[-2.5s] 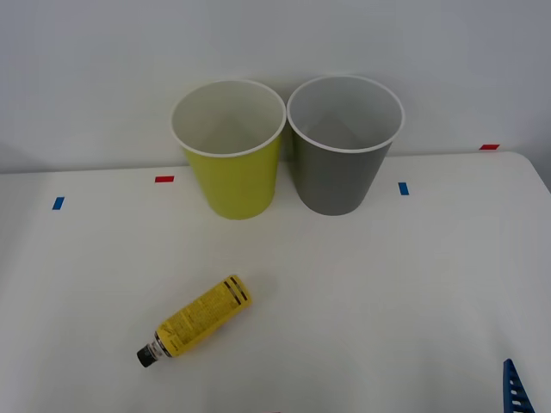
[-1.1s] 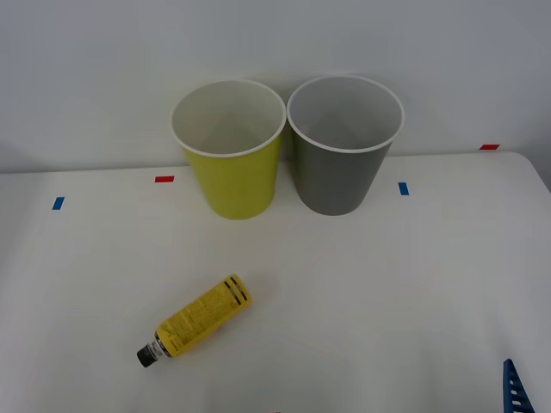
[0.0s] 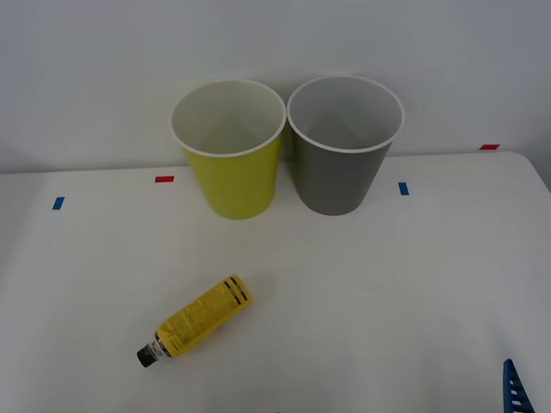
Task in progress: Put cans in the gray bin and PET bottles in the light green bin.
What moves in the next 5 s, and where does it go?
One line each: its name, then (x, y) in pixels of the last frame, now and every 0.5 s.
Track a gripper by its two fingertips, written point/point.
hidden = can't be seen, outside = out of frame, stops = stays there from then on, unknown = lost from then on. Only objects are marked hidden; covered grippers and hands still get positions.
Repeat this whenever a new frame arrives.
robot's left gripper: outside outside outside/(58, 401) outside/(93, 374) (161, 379)/(111, 335) (184, 355)/(137, 310) (189, 325)/(145, 285) (192, 313)/(147, 282) (190, 307)/(151, 271) (198, 327)/(168, 282) (209, 337)/(182, 289)

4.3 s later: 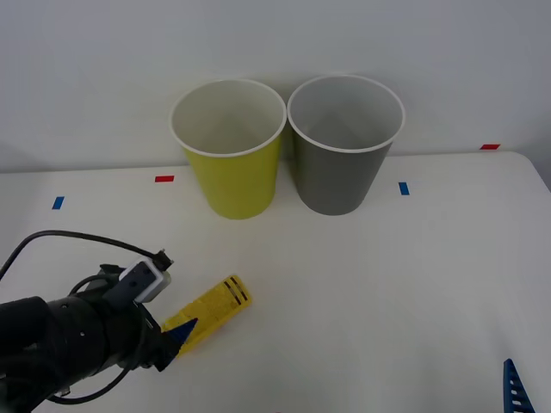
robot's left gripper: (192, 318)/(158, 277) (201, 330)/(173, 283) (216, 336)/(188, 290) (230, 335)/(200, 293) (222, 331)/(193, 292) (226, 327)/(198, 288) (231, 326)/(203, 289) (237, 330)/(208, 295) (236, 321)/(207, 287) (240, 325)/(211, 291) (229, 314)/(219, 301)

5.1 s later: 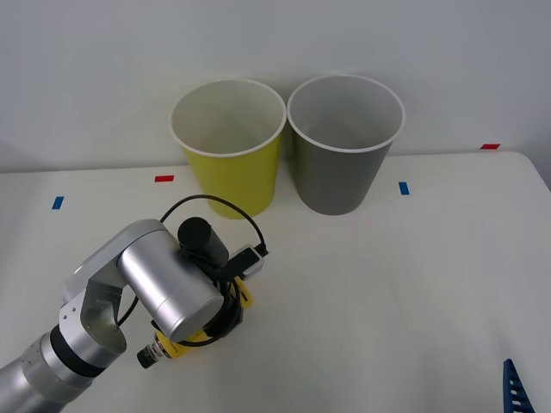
yellow-labeled PET bottle: (199, 320) (208, 309) (211, 275) (214, 239) (186, 186) (133, 118) (94, 40) (104, 7) (157, 3) (204, 3) (216, 10)
robot's left gripper: (227, 311)/(222, 304) (234, 301)/(229, 294) (248, 266)/(243, 259) (252, 234)/(245, 227) (220, 171)/(211, 165) (166, 116)/(156, 110) (120, 3)/outside outside outside outside outside

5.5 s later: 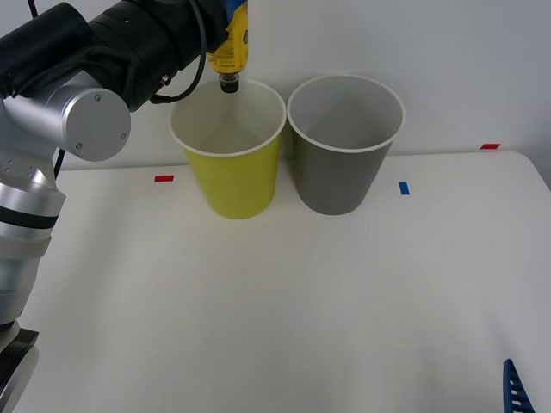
yellow-labeled PET bottle: (227, 17) (236, 70) (245, 122) (249, 143) stops
robot's left gripper: outside outside outside (209, 41)/(147, 22) (176, 110)/(114, 91) (154, 145)/(94, 136) (140, 220)/(73, 206) (124, 264)/(56, 253) (100, 329)/(28, 323) (96, 375)/(20, 369) (103, 384)/(27, 374)

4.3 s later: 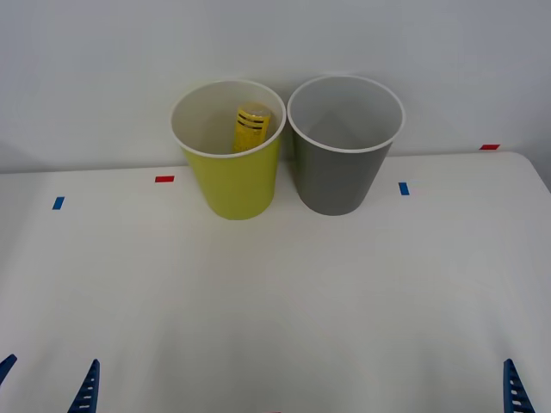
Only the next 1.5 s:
robot's left gripper: (92, 365)/(16, 360) (101, 382)/(26, 373) stops

